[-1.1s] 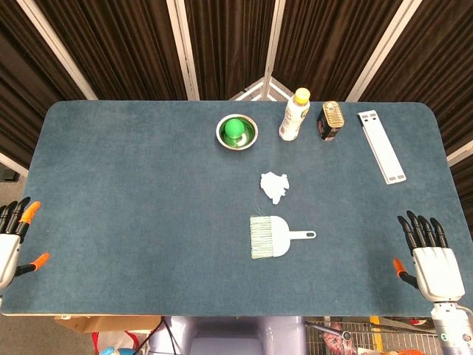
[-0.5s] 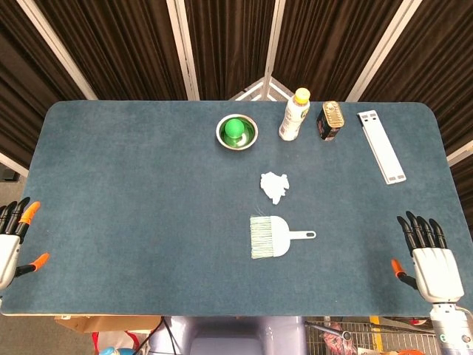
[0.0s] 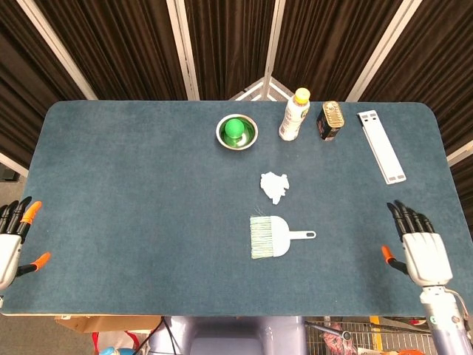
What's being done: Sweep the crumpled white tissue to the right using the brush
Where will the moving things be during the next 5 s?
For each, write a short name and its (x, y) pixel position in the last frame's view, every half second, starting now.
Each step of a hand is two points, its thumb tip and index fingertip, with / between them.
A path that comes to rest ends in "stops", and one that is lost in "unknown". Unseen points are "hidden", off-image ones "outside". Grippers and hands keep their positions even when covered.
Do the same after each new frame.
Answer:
pale green hand brush: (276, 237) (276, 237) (276, 237) (276, 237) (277, 237) (275, 235) (266, 225) (263, 207) (273, 185) (328, 169) (327, 165)
crumpled white tissue: (274, 186) (274, 186) (274, 186) (274, 186) (274, 186) (274, 186) (274, 186) (274, 186) hidden (305, 170) (305, 171)
left robot hand: (49, 254)/(40, 202) (49, 253)/(39, 201) (49, 252)/(40, 201) (50, 252)/(41, 201) (50, 252)/(40, 200) (49, 251)/(39, 200) (51, 251)/(41, 199) (51, 250)/(42, 198) (52, 249)/(42, 198) (55, 251)/(45, 200) (59, 251)/(51, 200)
right robot hand: (383, 247)/(388, 203) (344, 244)/(342, 220) (314, 247)/(312, 230) (300, 244)/(298, 226) (298, 243)/(297, 226) (296, 239)/(295, 227) (288, 227)/(287, 214) (283, 209)/(282, 196) (289, 187)/(288, 175) (342, 172)/(342, 158) (344, 169)/(343, 154)

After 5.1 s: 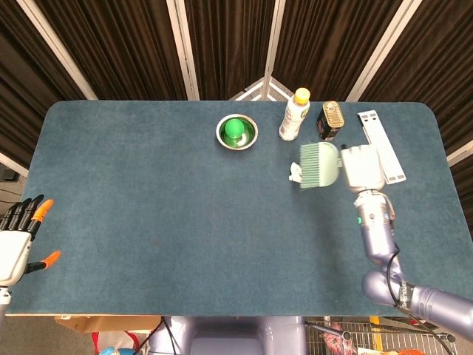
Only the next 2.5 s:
pale green hand brush: (326, 165) (296, 183) (325, 172) (374, 155) (337, 184) (298, 237)
crumpled white tissue: (305, 171) (324, 165) (326, 165) stops
right robot hand: (344, 169)/(343, 153) (308, 184)/(307, 169) (337, 172)/(335, 158) (383, 156)/(383, 142) (358, 187)/(357, 172) (321, 240)/(319, 226)

